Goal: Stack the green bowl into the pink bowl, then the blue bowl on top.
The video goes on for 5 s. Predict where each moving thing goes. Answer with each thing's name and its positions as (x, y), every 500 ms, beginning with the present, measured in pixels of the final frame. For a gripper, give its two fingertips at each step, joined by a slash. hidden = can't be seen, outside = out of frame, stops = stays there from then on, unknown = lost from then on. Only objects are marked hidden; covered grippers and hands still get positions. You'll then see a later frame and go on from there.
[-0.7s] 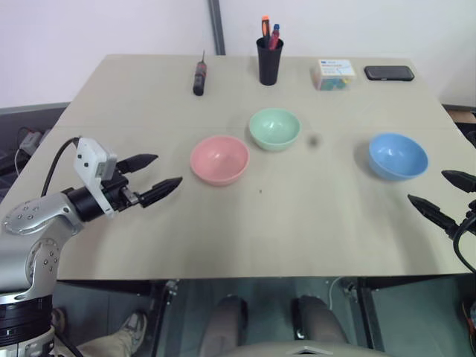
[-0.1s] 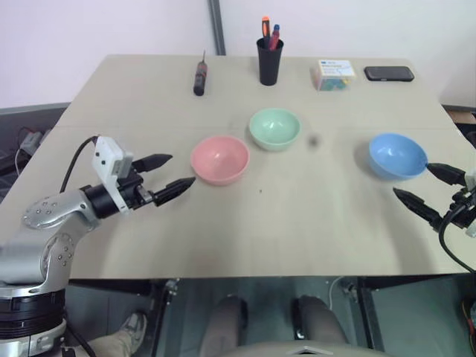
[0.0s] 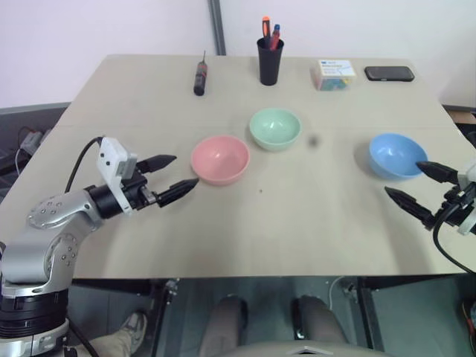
pink bowl: (220, 160) (220, 160) (223, 160) (231, 160) (287, 183) (302, 192) stops
green bowl: (275, 129) (275, 129) (275, 129) (275, 129) (275, 129) (275, 129) (278, 129) (280, 126) (291, 118) (300, 154) (303, 193)
left gripper: (177, 157)/(199, 179) (203, 154)/(216, 185) (222, 159)/(227, 188) (229, 176)/(230, 187) (276, 207)/(276, 213) (271, 176)/(265, 200) (266, 140)/(256, 173) (273, 133)/(267, 152) (279, 140)/(277, 146) (287, 158)/(277, 175) (283, 174)/(269, 203)
right gripper: (416, 164)/(385, 187) (370, 165)/(347, 194) (345, 168)/(325, 199) (349, 172)/(328, 202) (377, 185)/(349, 213) (383, 185)/(353, 212) (377, 177)/(347, 204) (369, 168)/(340, 195) (374, 173)/(344, 199) (388, 177)/(356, 203) (401, 174)/(369, 199)

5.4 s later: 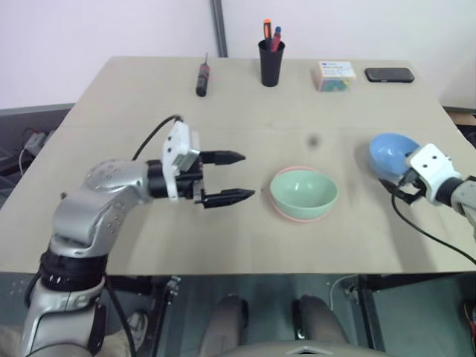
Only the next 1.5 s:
blue bowl: (398, 156) (411, 151) (355, 158) (319, 180)
left gripper: (245, 158)/(255, 192) (230, 173)/(240, 209) (220, 180)/(231, 215) (217, 179)/(230, 212)
right gripper: (405, 155)/(379, 178) (392, 165)/(384, 171) (347, 176)/(337, 186) (320, 175)/(308, 205)

